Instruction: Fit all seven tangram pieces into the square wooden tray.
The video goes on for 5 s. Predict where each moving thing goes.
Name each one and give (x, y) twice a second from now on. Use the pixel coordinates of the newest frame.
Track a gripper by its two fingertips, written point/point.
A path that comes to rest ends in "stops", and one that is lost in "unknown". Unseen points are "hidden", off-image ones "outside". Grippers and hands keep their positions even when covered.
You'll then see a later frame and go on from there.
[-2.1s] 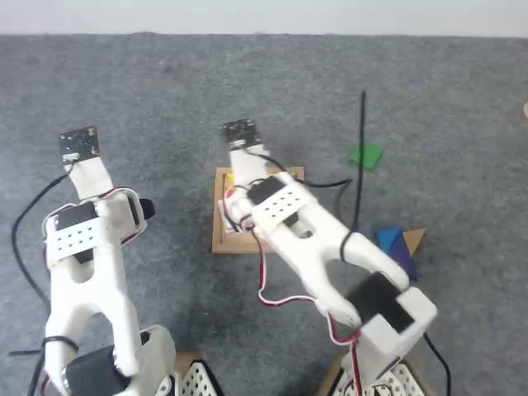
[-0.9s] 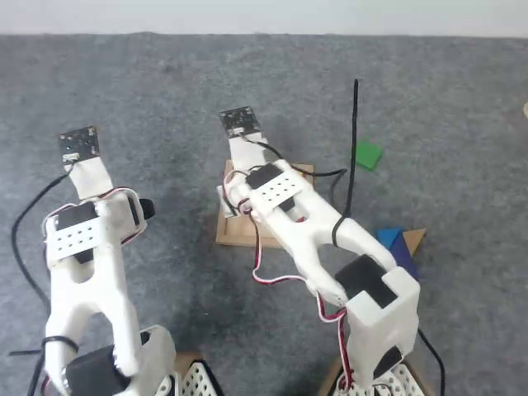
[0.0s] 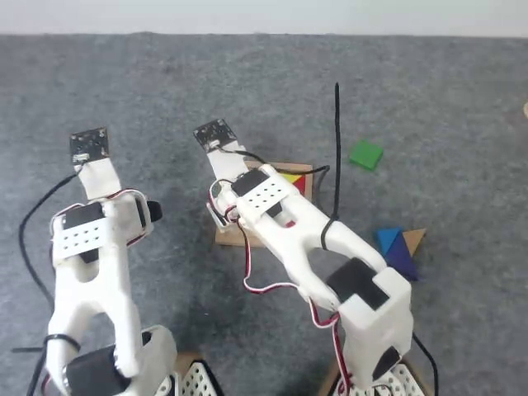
orange parallelogram: hidden hidden hidden (243, 200) (243, 201) (242, 202) (243, 204) (235, 205) (232, 200) stops
left gripper: (161, 215)/(159, 206) (190, 217)/(190, 208) (219, 219)/(221, 210) (241, 219)/(244, 209) (236, 206)/(239, 197) (234, 200)/(237, 191) (251, 212)/(254, 203) (244, 208)/(247, 199) (229, 195)/(231, 186) (227, 213)/(229, 204) (225, 222)/(227, 212)
right gripper: (251, 211)/(239, 191) (288, 216)/(279, 199) (326, 221)/(319, 207) (356, 224)/(351, 213) stops

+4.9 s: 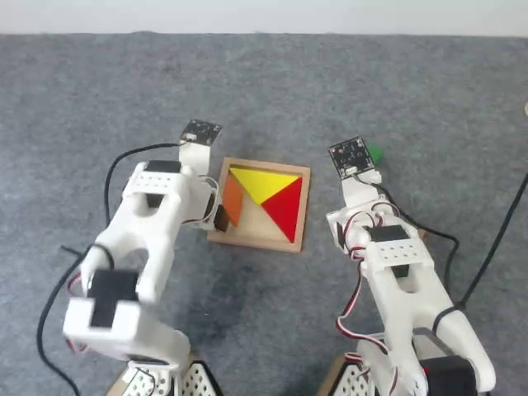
square wooden tray: (259, 205) (259, 205) (260, 205) (269, 205) (280, 205) stops
large yellow triangle: (263, 183) (263, 182) (264, 182) (270, 183) (277, 183) stops
large red triangle: (285, 208) (285, 208) (286, 208) (295, 206) (304, 205) stops
orange parallelogram: (232, 200) (237, 196) (237, 196) (246, 198) (256, 201) stops
left gripper: (225, 229)/(228, 218) (219, 204)/(221, 194) (210, 196)/(211, 186) (220, 207)/(222, 198) (223, 210)/(224, 200) (209, 201)/(209, 192) (197, 196)/(196, 187) (197, 196)/(196, 187) (198, 198)/(197, 188) (197, 198)/(196, 189) (191, 196)/(190, 187)
right gripper: (356, 224)/(351, 213) (356, 224)/(351, 213) (356, 224)/(351, 213) (371, 223)/(368, 211) (392, 206)/(388, 193) (387, 171)/(378, 159) (377, 166)/(361, 155) (392, 167)/(382, 154) (406, 205)/(397, 192) (412, 239)/(406, 224) (412, 250)/(408, 234)

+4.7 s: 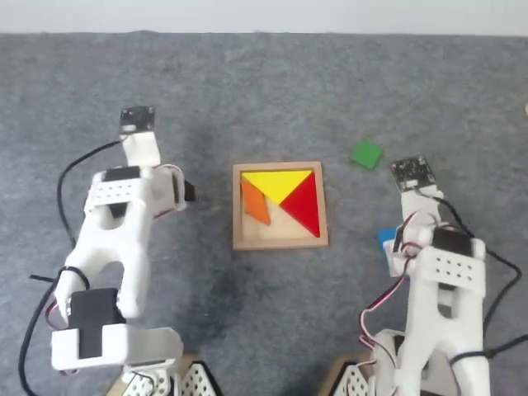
small blue triangle: (389, 237) (386, 237) (384, 238) (382, 238) (377, 238) (376, 236) (376, 237) (377, 238) (377, 238) (377, 238) hidden
left gripper: (196, 198)/(195, 189) (188, 195)/(186, 186) (180, 192)/(178, 182) (172, 189)/(170, 179) (174, 193)/(172, 183) (175, 195)/(173, 186) (175, 195)/(173, 186) (175, 195)/(173, 186) (175, 195)/(173, 186) (175, 195)/(173, 186) (162, 196)/(159, 187)
right gripper: (412, 252)/(408, 236) (413, 248)/(408, 232) (413, 245)/(409, 229) (414, 242)/(410, 225) (407, 233)/(403, 221) (414, 197)/(412, 185) (402, 196)/(396, 185) (394, 204)/(387, 193) (392, 206)/(385, 194) (384, 196)/(378, 184) (311, 210)/(303, 199)

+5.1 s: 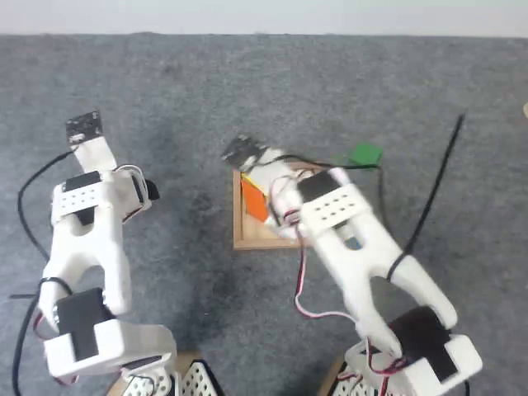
right gripper: (294, 214)/(285, 204) (275, 233)/(265, 224) (259, 229)/(249, 221) (264, 220)/(255, 211) (278, 210)/(270, 200) (277, 210)/(269, 200) (260, 215)/(251, 205) (275, 205)/(266, 195) (273, 201)/(264, 198) (271, 197)/(262, 201) (272, 197)/(261, 203)

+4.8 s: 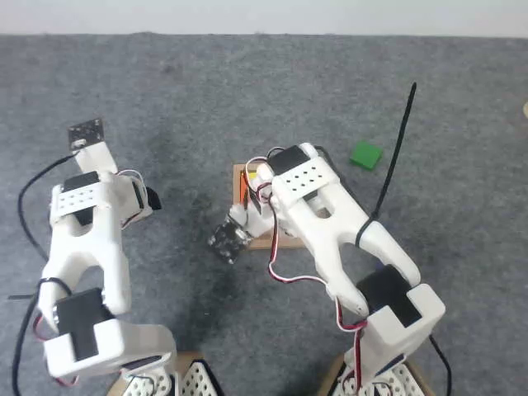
small tan triangle: hidden hidden hidden hidden (256, 220) hidden hidden hidden (280, 225) (275, 227) (269, 229)
right gripper: (270, 195)/(261, 203) (275, 201)/(262, 203) (263, 220)/(251, 215) (267, 214)/(256, 207) (270, 207)/(261, 198) (269, 210)/(260, 200) (271, 217)/(262, 207) (291, 210)/(283, 201) (285, 200)/(276, 191) (272, 200)/(264, 191) (259, 199)/(252, 191)

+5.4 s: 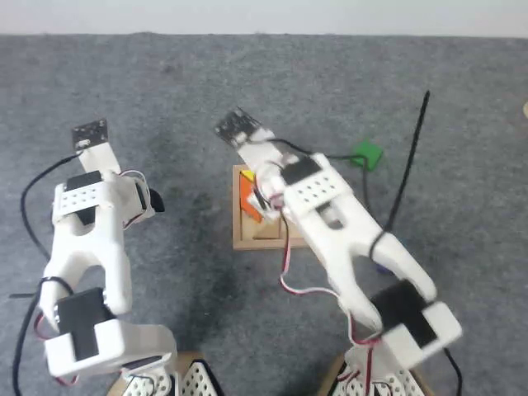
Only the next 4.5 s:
small tan triangle: (269, 229) (269, 229) hidden (271, 229) hidden (274, 224) (276, 228) (281, 230) (281, 230) hidden
right gripper: (273, 193)/(266, 185) (290, 227)/(284, 219) (276, 232)/(269, 224) (296, 215)/(290, 206) (276, 225)/(270, 217) (280, 205)/(274, 196) (280, 212)/(273, 204) (295, 219)/(288, 210) (295, 229)/(289, 221) (281, 211)/(274, 203)

